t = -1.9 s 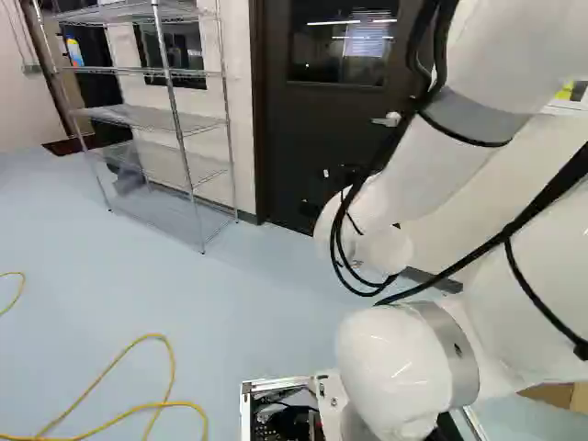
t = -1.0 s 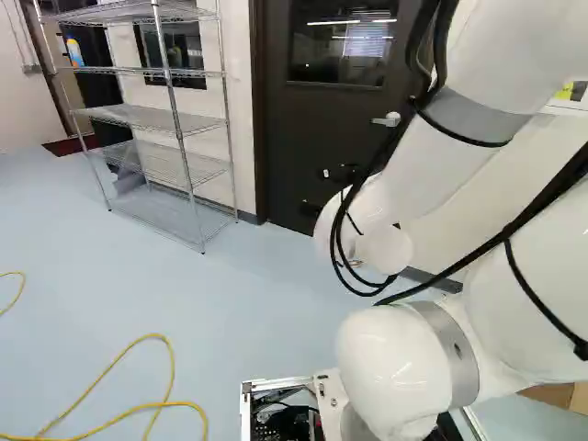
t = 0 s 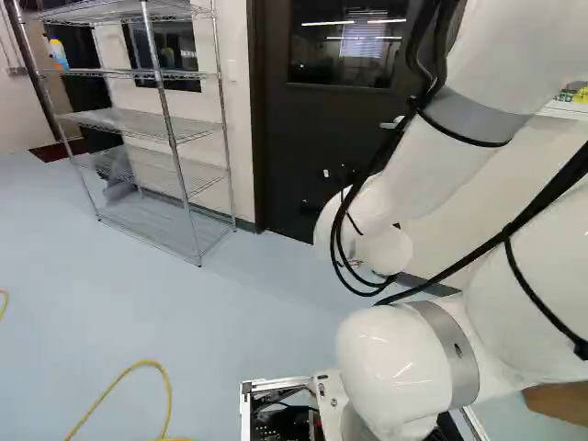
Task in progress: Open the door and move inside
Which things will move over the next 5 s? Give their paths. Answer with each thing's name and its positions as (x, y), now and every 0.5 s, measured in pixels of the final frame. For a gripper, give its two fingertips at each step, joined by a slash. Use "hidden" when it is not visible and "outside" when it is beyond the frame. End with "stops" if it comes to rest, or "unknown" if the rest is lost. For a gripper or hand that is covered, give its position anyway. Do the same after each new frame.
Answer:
dark door with window and lever handle: (336, 119) (337, 124) (316, 125) (291, 129) (267, 134) (246, 139) (225, 145) (217, 147) stops
robot's right gripper: (304, 200)/(344, 198) (304, 200)/(344, 198) (304, 200)/(344, 198) (304, 200)/(344, 198) (304, 200)/(344, 198) (304, 200)/(344, 198) (304, 200)/(344, 198) (304, 200)/(344, 198) (304, 197)/(343, 196) (303, 186)/(342, 184) (302, 173)/(341, 171)

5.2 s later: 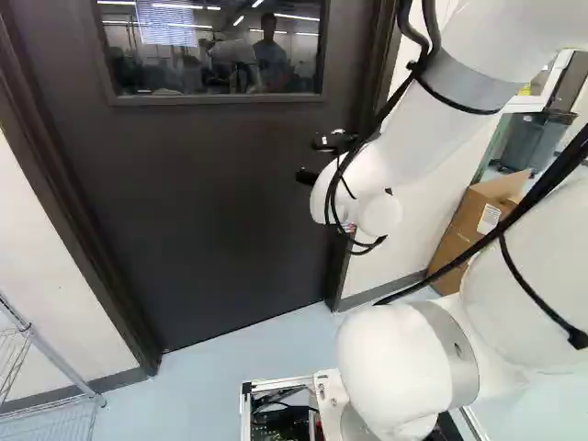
robot's right gripper: (302, 168)/(341, 167) (302, 156)/(341, 155) (301, 143)/(341, 142) (298, 130)/(338, 129) (295, 123)/(335, 121) (294, 125)/(333, 122) (293, 135)/(331, 132) (292, 146)/(329, 143) (292, 157)/(328, 153) (292, 167)/(327, 163) (291, 176)/(326, 173)

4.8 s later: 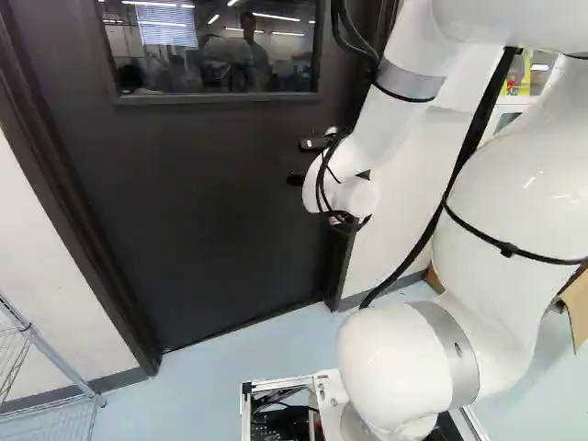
dark door with window and lever handle: (215, 145) (214, 145) (212, 145) (209, 144) (205, 143) (200, 142) (194, 141) (189, 140) stops
robot's right gripper: (292, 173)/(327, 169) (291, 176)/(325, 172) (287, 168)/(320, 164) (284, 162)/(316, 158) (277, 159)/(308, 154) (268, 155)/(297, 149) (260, 152)/(288, 144) (254, 149)/(281, 141) (253, 149)/(279, 141) (256, 150)/(283, 143) (260, 153)/(289, 148)

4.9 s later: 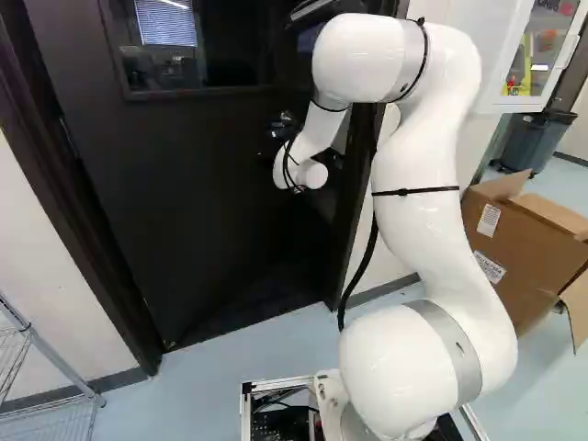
robot's right gripper: (259, 153)/(287, 146) (264, 157)/(294, 152) (270, 163)/(302, 160) (279, 168)/(312, 167) (291, 172)/(326, 173) (303, 177)/(340, 178) (317, 180)/(354, 183) stops

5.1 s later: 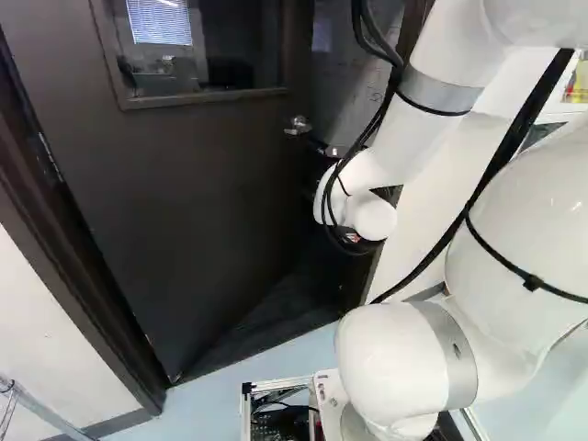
dark door with window and lever handle: (186, 151) (193, 156) (183, 166) (184, 171) (187, 175) (189, 178) (189, 178) (188, 178) (185, 178) (180, 177) (175, 176)
robot's right gripper: (318, 180)/(356, 184) (318, 180)/(356, 184) (318, 180)/(356, 184) (318, 180)/(356, 184) (318, 180)/(356, 184) (315, 180)/(353, 183) (308, 178)/(344, 180) (297, 178)/(334, 178) (286, 178)/(322, 176) (273, 178)/(309, 175) (262, 177)/(297, 173)

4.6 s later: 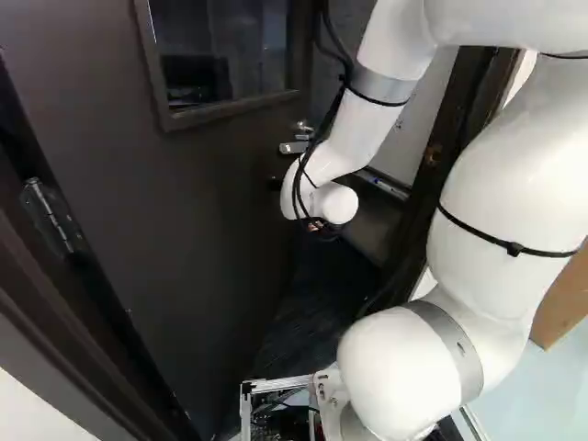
dark door with window and lever handle: (179, 176) (175, 176) (170, 175) (165, 175) (159, 175) (153, 175) (146, 176) (139, 177) (132, 178) (125, 180) (117, 182)
robot's right gripper: (271, 178)/(307, 174) (260, 177)/(295, 173) (247, 177)/(282, 172) (235, 177)/(270, 171) (221, 178)/(257, 170) (208, 178)/(244, 170) (193, 179)/(230, 170) (178, 180)/(215, 170) (163, 181)/(201, 170) (147, 183)/(186, 171) (134, 186)/(174, 172)

